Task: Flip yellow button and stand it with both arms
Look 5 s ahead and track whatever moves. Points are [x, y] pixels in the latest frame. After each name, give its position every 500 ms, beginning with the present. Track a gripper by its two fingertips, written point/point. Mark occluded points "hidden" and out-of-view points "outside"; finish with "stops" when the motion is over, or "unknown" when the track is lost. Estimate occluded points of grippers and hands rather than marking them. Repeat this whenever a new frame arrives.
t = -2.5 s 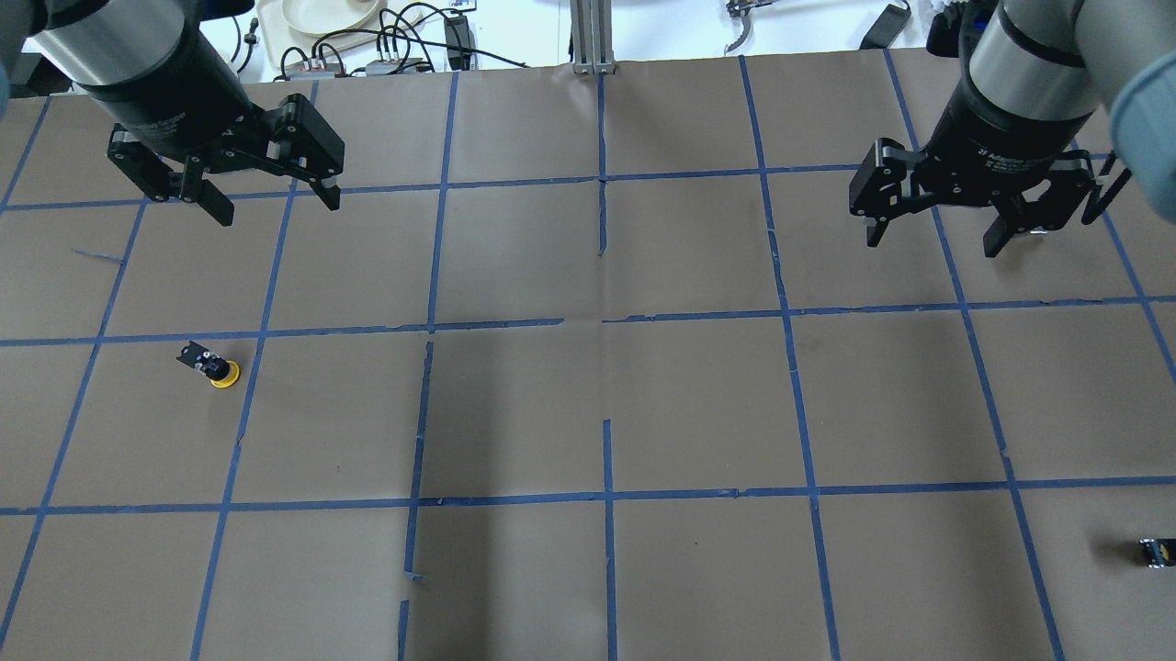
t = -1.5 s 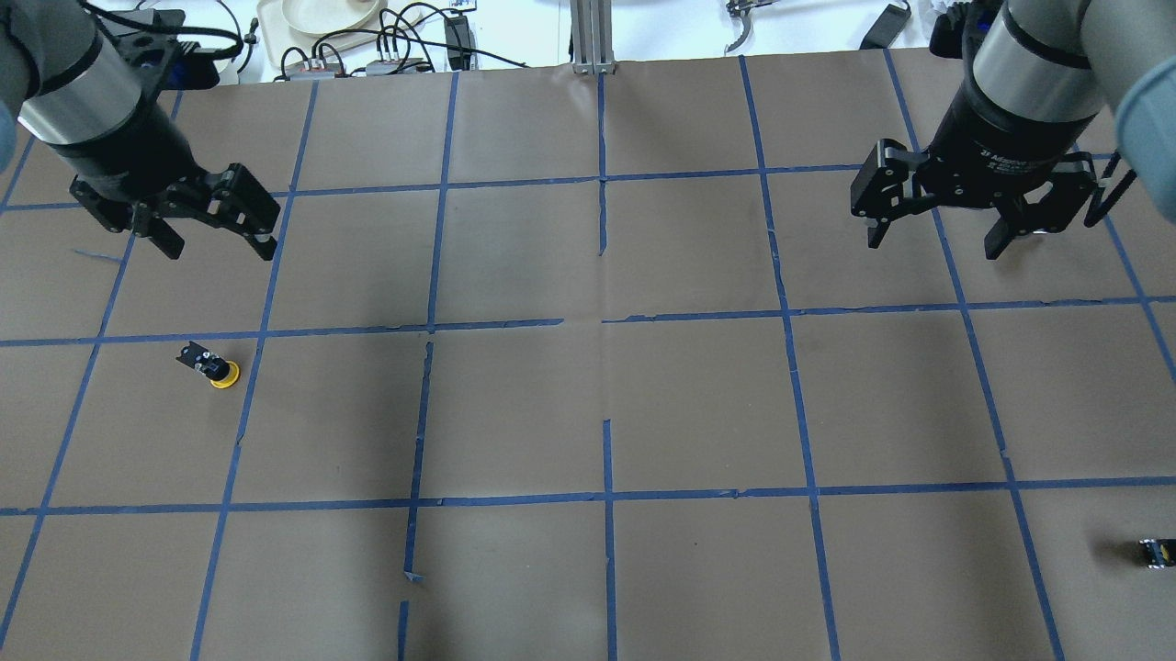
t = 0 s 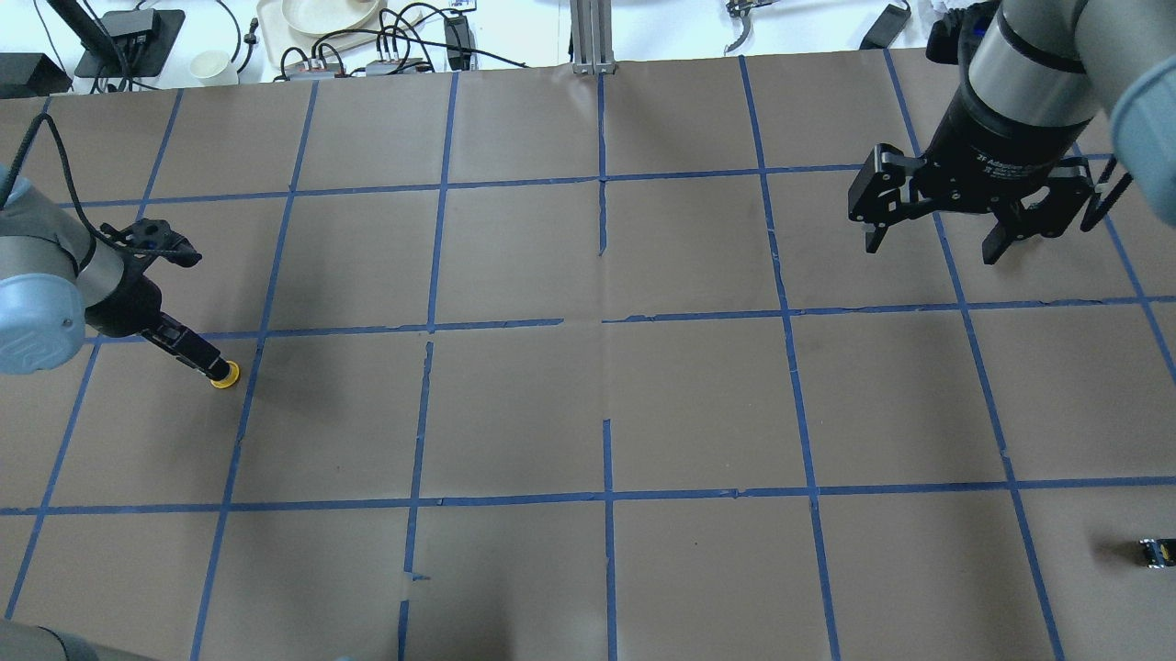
yellow push button: [209, 365] [221, 353] [232, 340] [250, 326] [377, 281] [505, 235] [588, 182] [618, 170] [631, 168] stops
robot's left gripper: [170, 341]/[216, 366] [181, 350]/[222, 373] [193, 347]/[213, 359] [229, 320]/[249, 330] [356, 313]/[371, 312] [492, 251]/[496, 235] [587, 189]/[583, 159] [615, 190]/[608, 158] [623, 187]/[616, 155] stops
robot's right gripper: [874, 246]/[982, 256] [875, 250]/[982, 260] [876, 251]/[984, 261] [877, 257]/[986, 267] [854, 234]/[953, 260] [779, 150]/[850, 208] [730, 95]/[774, 178] [681, 69]/[714, 165] [652, 85]/[687, 181] [653, 101]/[689, 196] [652, 120]/[683, 200]

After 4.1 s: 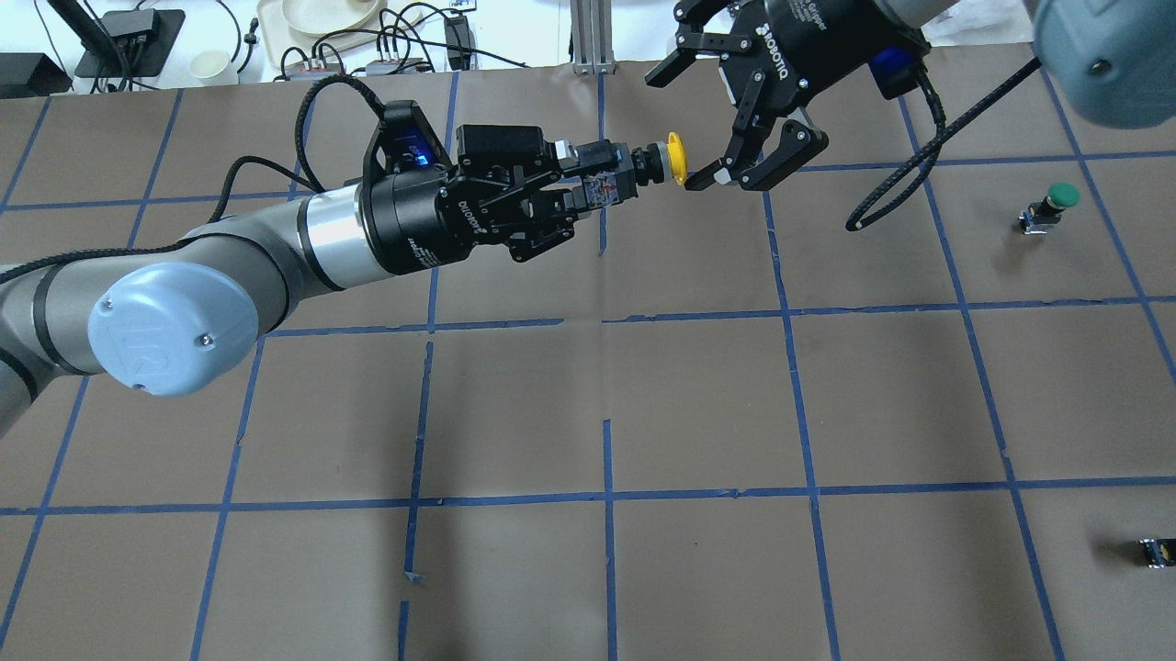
yellow push button: [632, 167] [632, 167] [632, 167] [629, 163] [630, 162] [691, 160] [841, 192] [994, 259] [1069, 291] [1097, 302] [1108, 317]
robot's left gripper: [624, 187]/[617, 154] [624, 188]/[617, 156] [624, 188]/[617, 156] [624, 188]/[617, 156] [620, 203]/[607, 146] [613, 215]/[598, 139] [595, 258]/[602, 190] [550, 290]/[585, 236] [458, 278]/[518, 247] [322, 225]/[406, 219] [256, 208]/[349, 208]
robot's right gripper: [652, 90]/[687, 185] [654, 106]/[689, 198] [652, 121]/[682, 200] [651, 142]/[667, 185] [654, 140]/[670, 184] [701, 134]/[717, 176] [849, 150]/[876, 184] [990, 225]/[1025, 237] [1049, 262]/[1078, 254] [1085, 289]/[1105, 269] [1110, 311]/[1126, 288]

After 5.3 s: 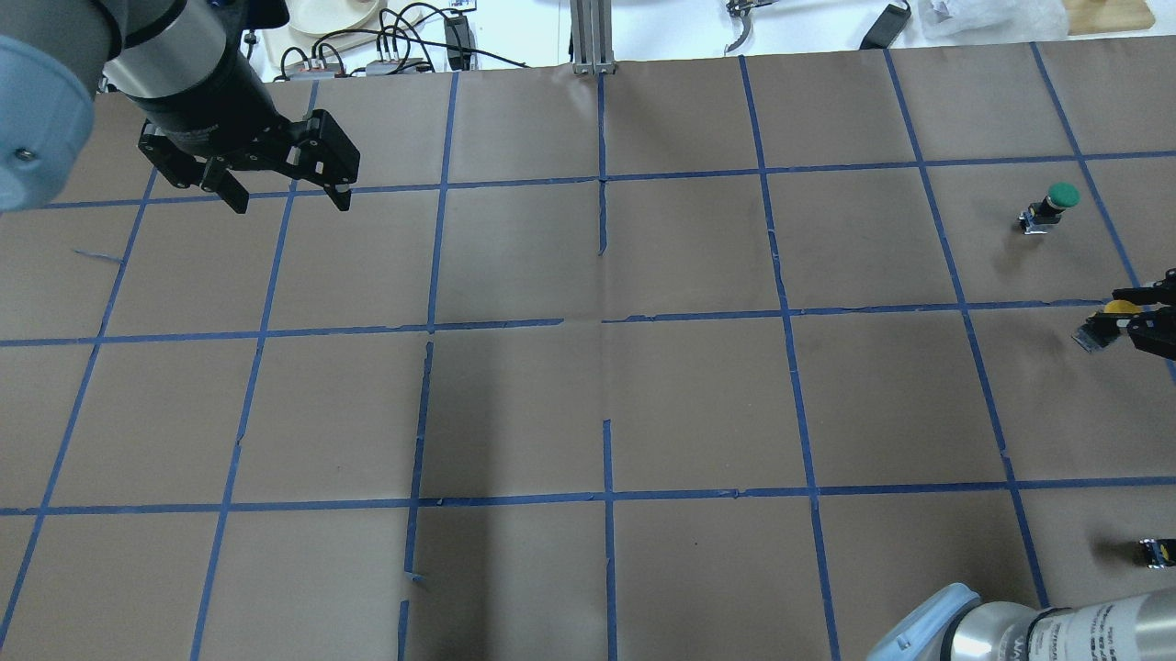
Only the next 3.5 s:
yellow push button: [1106, 325] [1105, 345] [1099, 354] stops
robot's right gripper: [1102, 317]/[1118, 295] [1103, 335]/[1119, 316] [1097, 343]/[1113, 322] [1142, 343]/outside [1150, 291]/outside [1036, 250]/[1137, 267] [895, 284]/[1002, 304] [862, 300]/[971, 319]

